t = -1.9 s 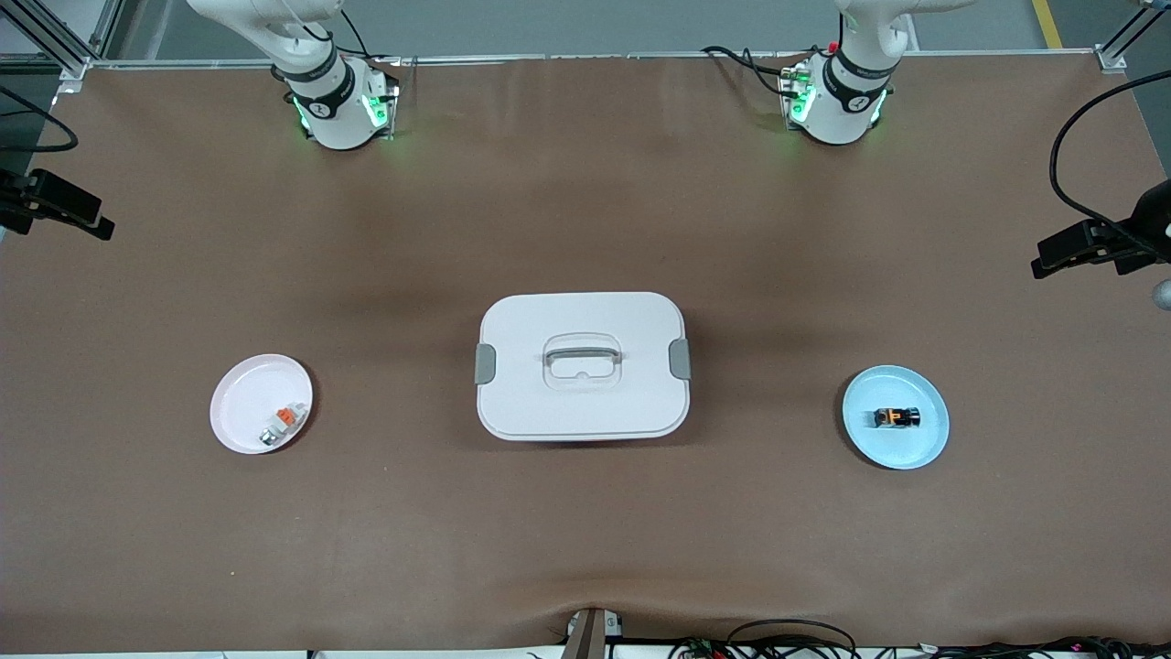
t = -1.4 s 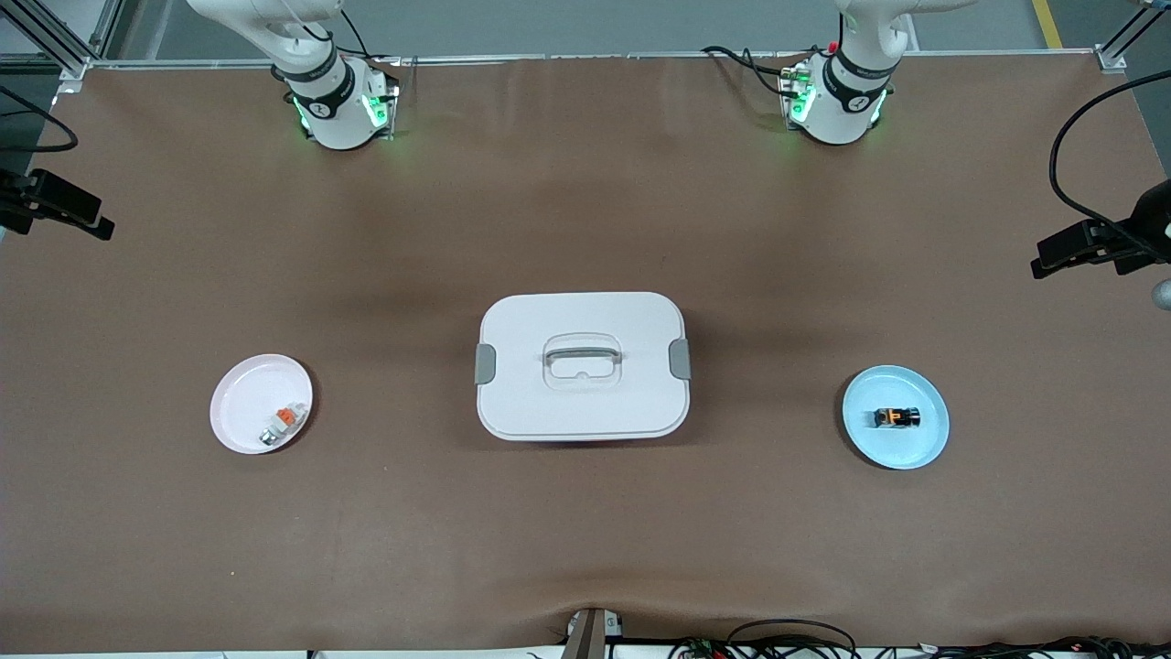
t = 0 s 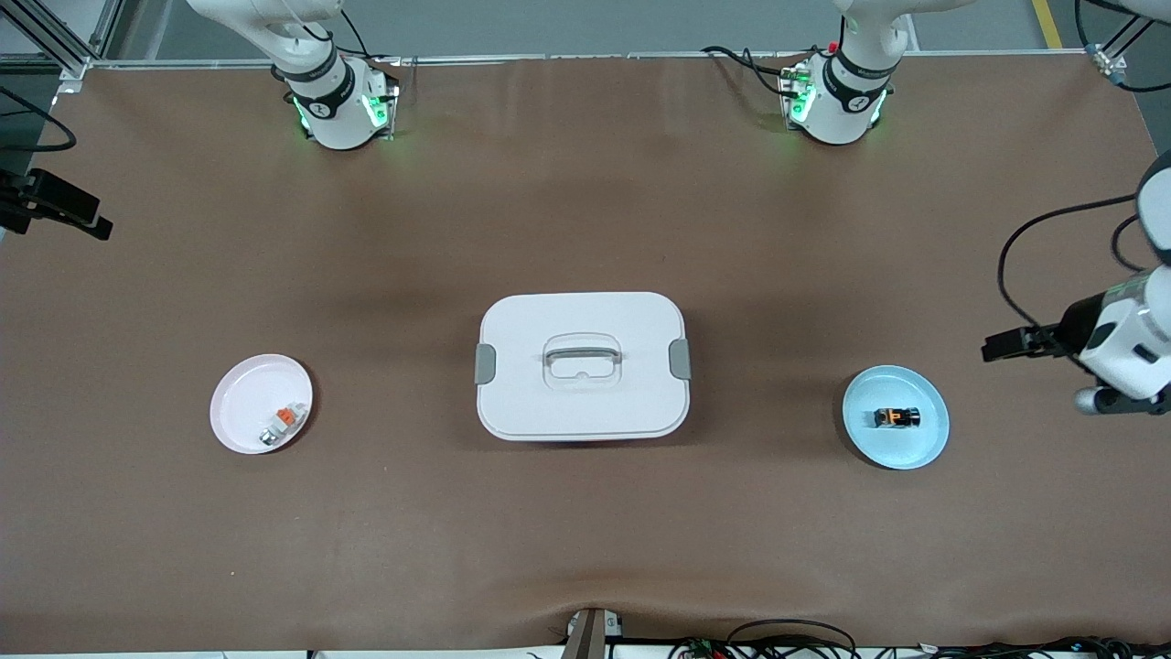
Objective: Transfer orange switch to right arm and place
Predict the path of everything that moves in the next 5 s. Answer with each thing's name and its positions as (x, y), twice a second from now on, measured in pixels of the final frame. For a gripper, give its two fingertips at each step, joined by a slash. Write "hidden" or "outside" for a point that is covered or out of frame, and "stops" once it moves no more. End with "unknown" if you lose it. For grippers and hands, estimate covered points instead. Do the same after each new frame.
robot's left gripper: (989, 353)/(1053, 349) (929, 396)/(987, 395) (903, 413)/(958, 413) (895, 413)/(948, 415) (882, 418)/(933, 419) (874, 419)/(926, 420) (877, 418)/(929, 420) (874, 419)/(924, 419) (872, 421)/(923, 420) stops

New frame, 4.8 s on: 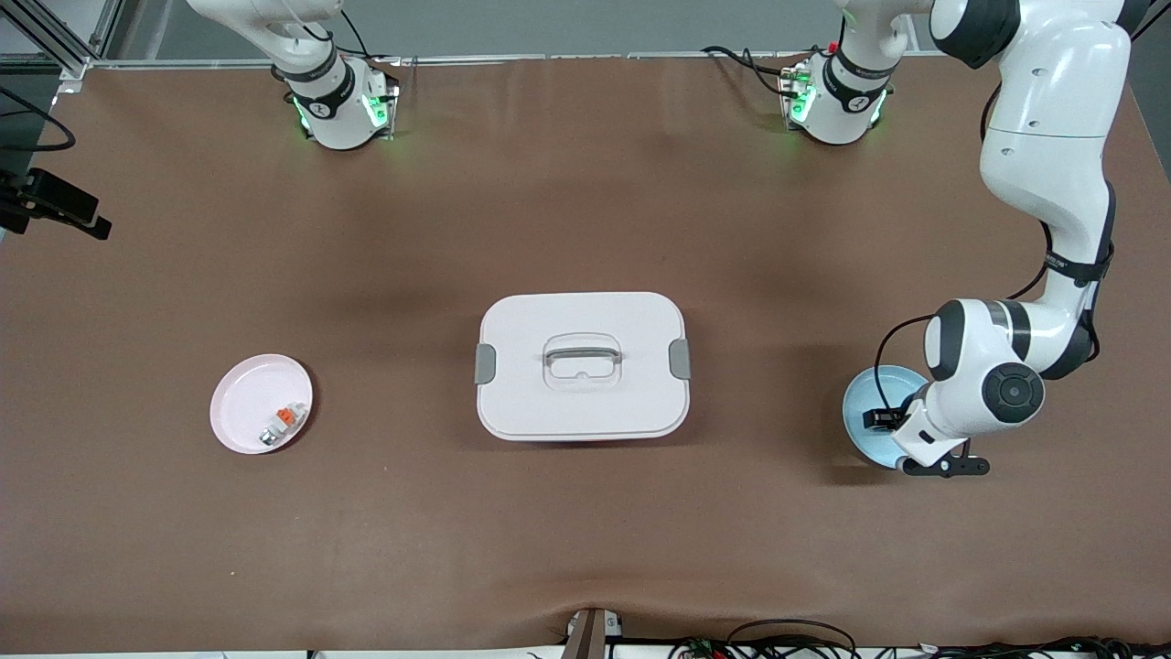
black and orange switch: (897, 417) (897, 417) (904, 416) (905, 399) (896, 369) (886, 340) (829, 316) (772, 293) (702, 294) (633, 294) (568, 288)
robot's left gripper: (876, 423)/(914, 422) (877, 426)/(914, 423) (887, 432)/(925, 426) (901, 411)/(939, 401) (905, 386)/(940, 370) (871, 353)/(902, 329) (814, 332)/(843, 300) (762, 311)/(785, 273) (709, 297)/(726, 253) (631, 311)/(639, 263) (563, 309)/(568, 260)
robot's right gripper: (28, 226)/(105, 232) (28, 226)/(105, 232) (28, 226)/(104, 232) (27, 226)/(104, 232) (25, 226)/(102, 232) (15, 225)/(91, 232) (47, 244)/(113, 266) (79, 251)/(136, 279) (125, 254)/(178, 267) (203, 261)/(246, 258) (346, 271)/(394, 256)

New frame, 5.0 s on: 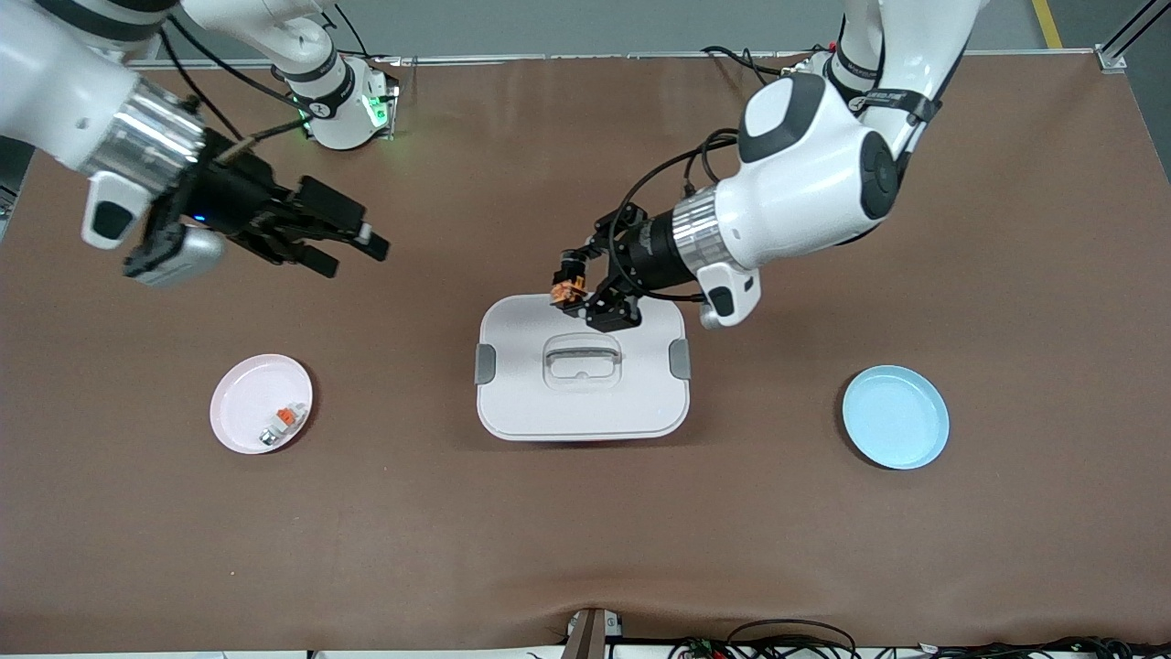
black and orange switch: (571, 289) (518, 273) (514, 273) (514, 273) (514, 273) (514, 273) (514, 273) (510, 273) (510, 273) (499, 274) (435, 272)
robot's left gripper: (566, 310)/(571, 261) (514, 290)/(521, 244) (510, 289)/(517, 244) (511, 291)/(517, 245) (510, 290)/(517, 244) (510, 290)/(517, 244) (510, 290)/(516, 244) (509, 290)/(516, 245) (509, 291)/(516, 244) (511, 298)/(520, 237) (530, 307)/(543, 247)
robot's right gripper: (341, 271)/(388, 255) (416, 280)/(466, 263) (434, 293)/(484, 279) (466, 282)/(513, 271) (475, 275)/(522, 266) (481, 271)/(529, 261) (485, 272)/(530, 263) (506, 271)/(528, 267) (506, 271)/(528, 267) (497, 268)/(519, 264) (429, 271)/(453, 258)

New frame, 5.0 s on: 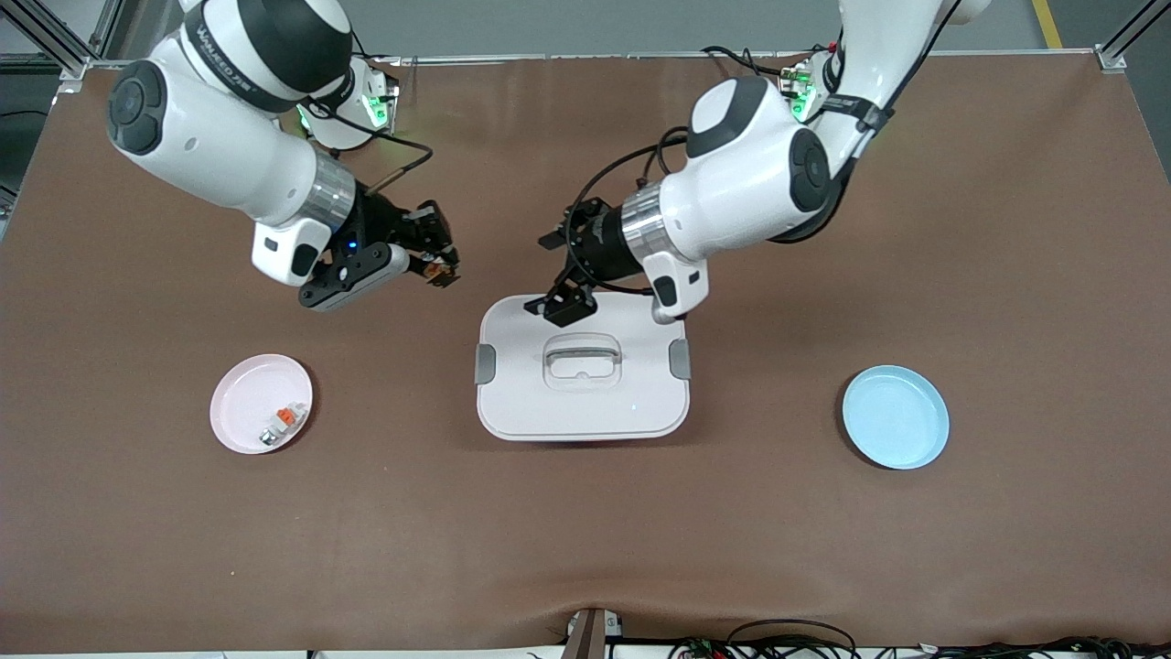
black and orange switch: (439, 271) (345, 295) (288, 306) (243, 327) (230, 347) (238, 367) (246, 384) (240, 393) (248, 399) (255, 401) (257, 400)
robot's left gripper: (528, 307)/(539, 246) (634, 329)/(660, 278) (736, 330)/(779, 297) (822, 331)/(876, 314) (941, 329)/(1003, 313) (1016, 322)/(1081, 308) (1031, 320)/(1098, 308) (1024, 322)/(1094, 309) (1028, 323)/(1098, 310) (1028, 304)/(1100, 294) (997, 277)/(1068, 271)
robot's right gripper: (433, 270)/(457, 257) (340, 301)/(361, 281) (278, 317)/(295, 292) (230, 340)/(244, 315) (219, 359)/(230, 335) (231, 379)/(242, 357) (239, 397)/(250, 376) (232, 405)/(243, 385) (240, 413)/(251, 393) (248, 414)/(258, 394) (251, 413)/(260, 393)

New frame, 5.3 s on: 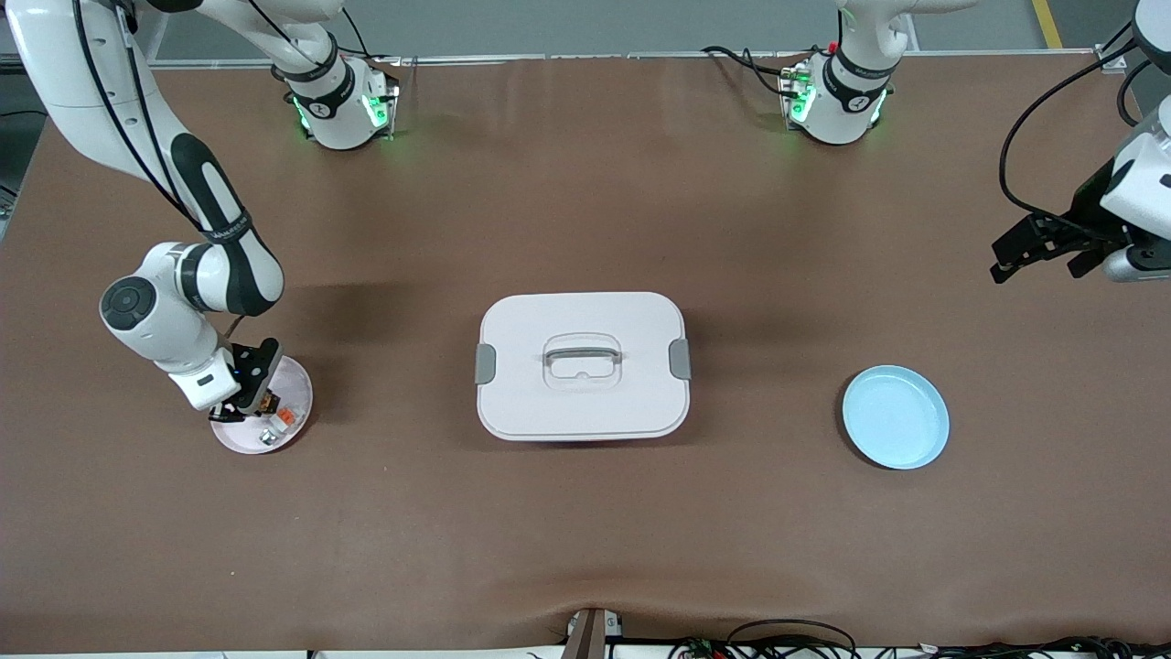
robot's right gripper: (252, 413)/(261, 394) (248, 422)/(265, 384) (224, 414)/(248, 366) (173, 396)/(215, 356) (120, 395)/(179, 368) (89, 380)/(154, 368) (63, 340)/(132, 332) (19, 292)/(99, 285) (8, 289)/(91, 283) (16, 270)/(96, 265) (7, 267)/(88, 262)

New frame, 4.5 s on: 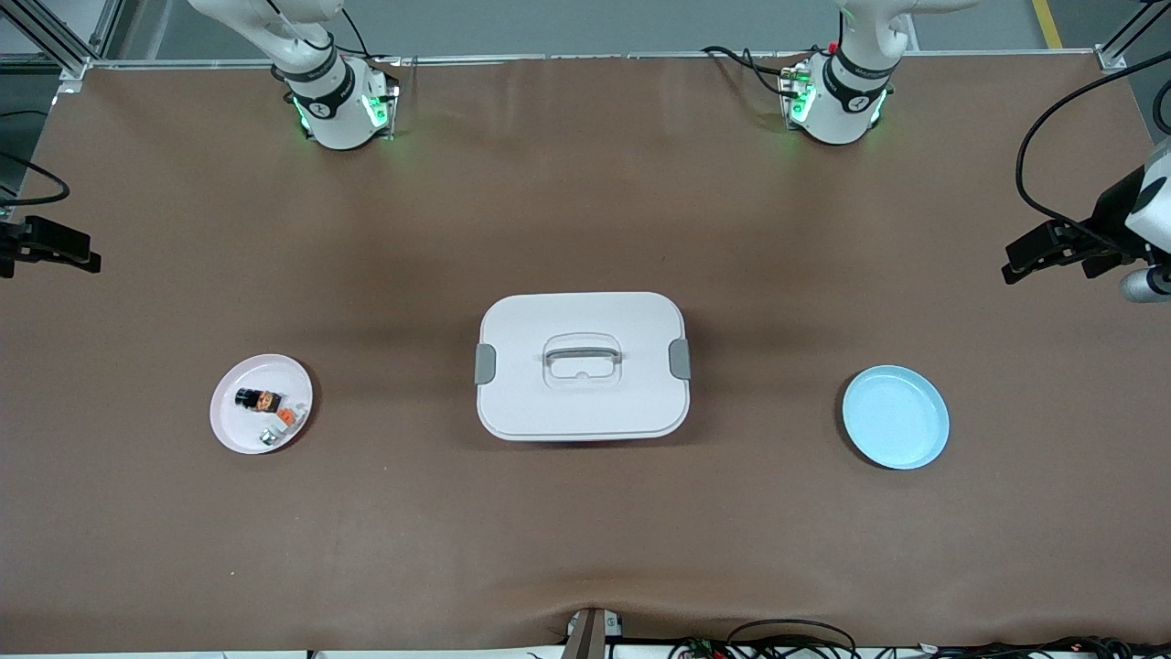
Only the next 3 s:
robot's right gripper: (15, 269)/(95, 264) (7, 266)/(88, 262) (21, 257)/(100, 252) (35, 252)/(110, 248) (26, 244)/(101, 246) (28, 239)/(98, 245) (5, 236)/(81, 242)

